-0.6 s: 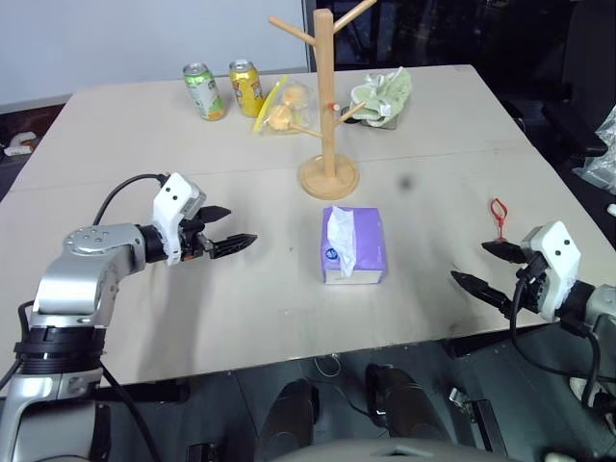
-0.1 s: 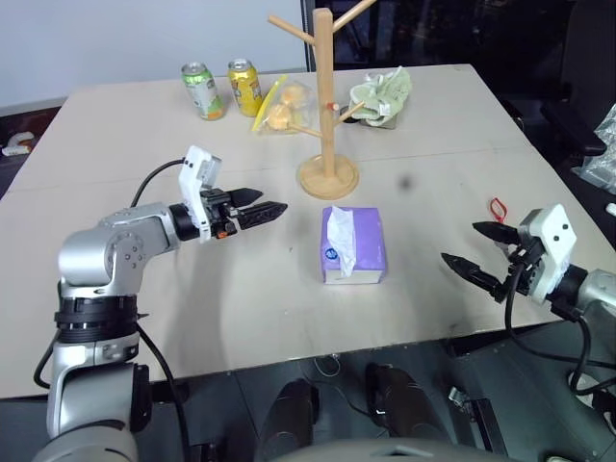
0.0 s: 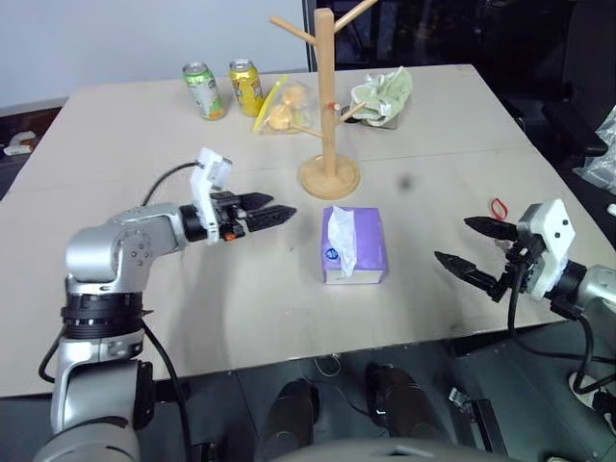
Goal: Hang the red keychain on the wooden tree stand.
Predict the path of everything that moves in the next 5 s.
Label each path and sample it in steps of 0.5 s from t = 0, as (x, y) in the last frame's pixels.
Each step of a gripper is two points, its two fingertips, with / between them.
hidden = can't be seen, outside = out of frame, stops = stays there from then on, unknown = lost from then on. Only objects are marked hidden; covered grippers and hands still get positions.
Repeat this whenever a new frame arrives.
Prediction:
purple tissue pack: (353, 245) (348, 239) (344, 233) (269, 193) (157, 187) (106, 188) (96, 194) (90, 199) stops
red keychain with key: (500, 227) (500, 227) (500, 227) (501, 228) (505, 230) (504, 230) (498, 228) (494, 225) (494, 225) (493, 225) (458, 199)
left gripper: (274, 197)/(297, 210) (298, 204)/(313, 214) (322, 210)/(329, 219) (261, 181)/(265, 190) (150, 178)/(155, 188) (158, 170)/(170, 190) (311, 154)/(331, 190) (381, 180)/(396, 224) (387, 183)/(401, 226) (388, 179)/(403, 221) (355, 164)/(375, 201)
right gripper: (434, 252)/(463, 220) (418, 258)/(446, 222) (402, 264)/(429, 224) (384, 261)/(409, 216) (374, 254)/(397, 209) (408, 245)/(437, 209) (490, 236)/(532, 218) (488, 222)/(529, 220) (478, 222)/(513, 222) (483, 221)/(505, 219) (460, 202)/(467, 198)

